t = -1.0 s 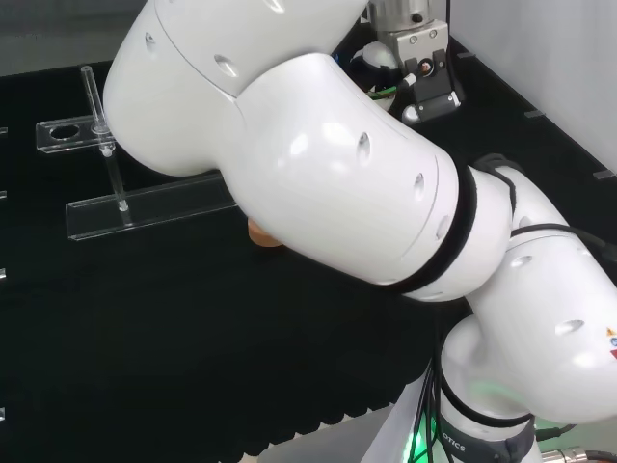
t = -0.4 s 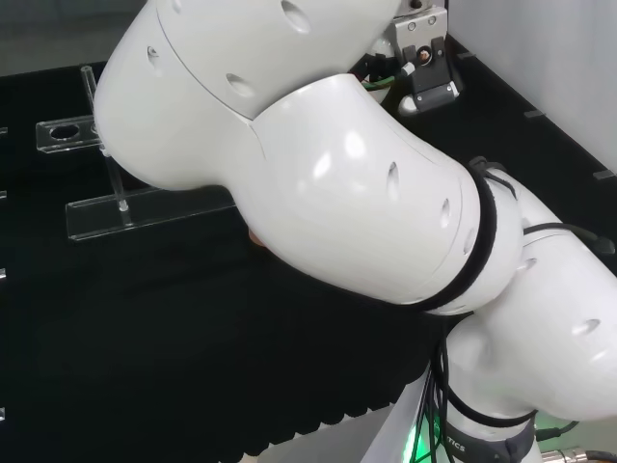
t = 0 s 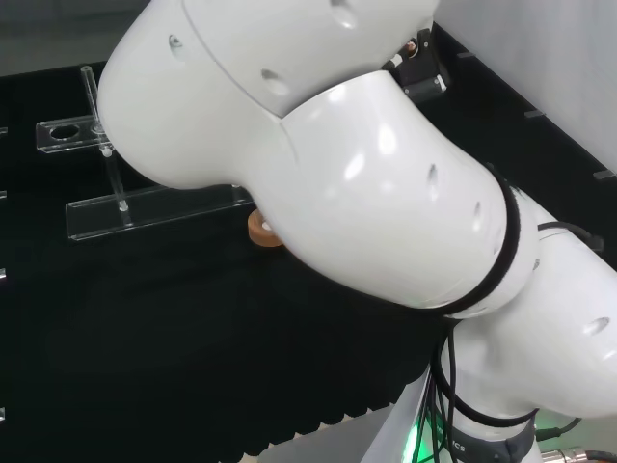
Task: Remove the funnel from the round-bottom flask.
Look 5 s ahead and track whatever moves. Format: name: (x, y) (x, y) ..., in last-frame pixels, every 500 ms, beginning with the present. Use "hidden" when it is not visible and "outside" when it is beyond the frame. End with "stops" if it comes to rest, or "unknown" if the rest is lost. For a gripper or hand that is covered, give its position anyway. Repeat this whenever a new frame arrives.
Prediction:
robot's hand: (323, 85) (292, 88) (260, 108) (252, 136) (242, 162) (248, 163) (252, 167) (251, 172) (262, 173) (265, 171) (264, 155)

